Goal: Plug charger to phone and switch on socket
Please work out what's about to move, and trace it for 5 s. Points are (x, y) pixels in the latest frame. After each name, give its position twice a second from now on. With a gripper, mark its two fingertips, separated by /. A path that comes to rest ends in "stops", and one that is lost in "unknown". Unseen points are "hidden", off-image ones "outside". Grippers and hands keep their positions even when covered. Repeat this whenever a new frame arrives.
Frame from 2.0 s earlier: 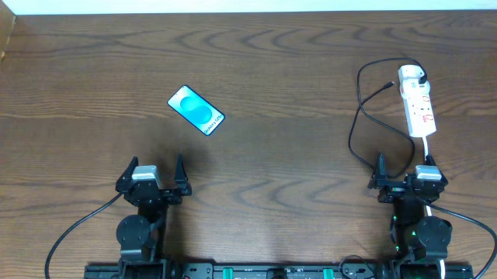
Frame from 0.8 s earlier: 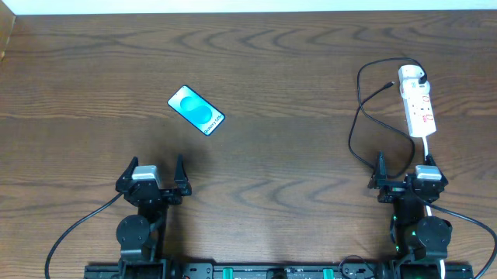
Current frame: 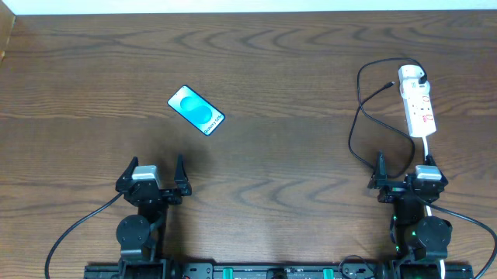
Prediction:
left gripper: (135, 157)/(180, 154) (126, 149)/(175, 147) (102, 150)/(159, 149) (70, 138)/(132, 129) (82, 71)/(141, 63) (117, 88)/(163, 72) (152, 105)/(185, 81) (168, 104)/(199, 78) (172, 119)/(205, 86) (177, 121)/(208, 89) (179, 121)/(208, 90)

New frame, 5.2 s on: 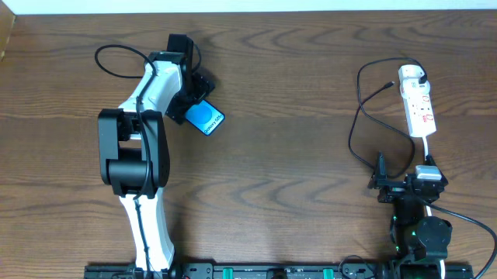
blue-screen smartphone: (196, 110) (196, 112) (197, 114) (197, 116) (198, 122) (202, 129) (215, 132) (232, 133) (254, 134) (278, 136) (285, 132)
left gripper: (179, 122)/(208, 91) (181, 122)/(208, 95) (182, 123)/(208, 100) (183, 124)/(208, 105) (184, 129)/(209, 110) (187, 135)/(213, 118) (200, 139)/(225, 120) (218, 141)/(242, 121) (242, 141)/(267, 124) (268, 140)/(294, 127) (274, 137)/(301, 123)

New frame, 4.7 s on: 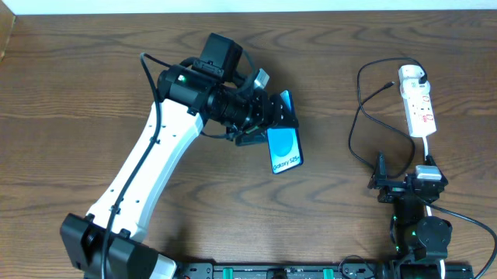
blue-screen smartphone: (283, 133) (287, 132) (281, 124) (279, 113) stops
left gripper: (271, 138)/(298, 125) (276, 137)/(302, 122) (273, 134)/(291, 109) (273, 126)/(285, 95) stops
right gripper: (381, 153)/(429, 154) (381, 153)/(429, 154) (381, 153)/(429, 154) (381, 153)/(429, 154) (381, 152)/(429, 154) (370, 152)/(392, 157) (369, 150)/(373, 158) (349, 129)/(358, 143) (314, 121)/(326, 138) (277, 125)/(288, 137) (272, 125)/(282, 135)

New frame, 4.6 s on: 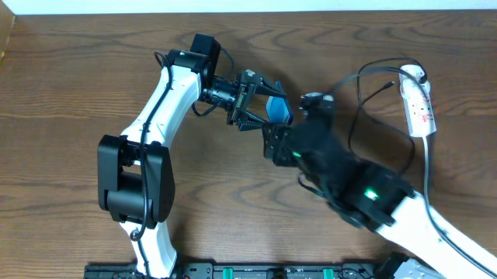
blue-screen smartphone: (280, 113) (280, 113) (280, 113) (280, 113) (280, 113) (287, 114) (293, 112) (289, 106) (296, 113) (275, 123) (265, 125)
left gripper: (273, 126)/(286, 95) (273, 126)/(286, 95) (273, 126)/(286, 95) (273, 126)/(286, 95) (272, 126)/(286, 95) (258, 127)/(275, 91) (205, 163)/(217, 125) (163, 207)/(167, 168) (171, 177)/(169, 149) (210, 147)/(217, 119) (246, 143)/(251, 119)
right gripper: (270, 126)/(280, 137) (272, 125)/(283, 135) (275, 123)/(285, 133) (276, 122)/(287, 131) (278, 122)/(287, 129) (284, 122)/(293, 129) (290, 117)/(298, 123) (290, 112)/(296, 118) (306, 119)/(311, 126) (285, 130)/(290, 136) (275, 132)/(280, 138)

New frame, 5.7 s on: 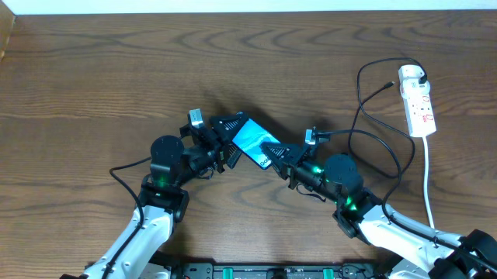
blue-screen smartphone: (252, 140) (249, 138) (248, 138) (246, 139) (245, 140) (245, 130) (247, 113) (251, 125) (252, 130) stops
left gripper: (241, 146)/(246, 115) (240, 143)/(248, 122) (241, 141)/(248, 125) (242, 141)/(248, 128) (240, 143)/(246, 132) (241, 134)/(246, 123) (242, 116)/(247, 105) (251, 124)/(256, 117) (254, 127)/(258, 122) stops
right gripper: (261, 145)/(266, 151) (259, 143)/(263, 150) (257, 144)/(262, 151) (254, 148)/(259, 156) (250, 156)/(255, 169) (253, 156)/(261, 170) (262, 152)/(272, 163) (312, 156)/(316, 170) (330, 142)/(328, 160) (338, 123)/(330, 143) (341, 113)/(331, 131)

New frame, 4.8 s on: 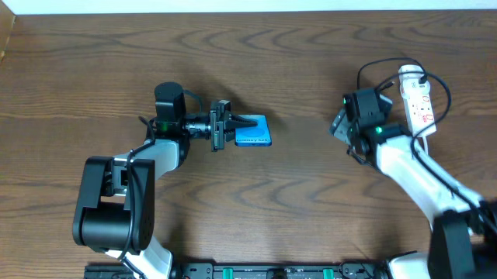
black charging cable: (377, 121) (377, 121) (368, 124) (367, 126) (367, 126) (366, 126) (365, 128) (367, 131) stops
right gripper: (341, 113)/(332, 132) (341, 113)/(331, 131) (322, 149)/(358, 156) (316, 141)/(353, 152) (321, 110)/(351, 131) (318, 113)/(343, 130) (312, 121)/(337, 130) (315, 131)/(342, 136) (313, 128)/(336, 133) (315, 130)/(332, 133) (312, 129)/(318, 132)

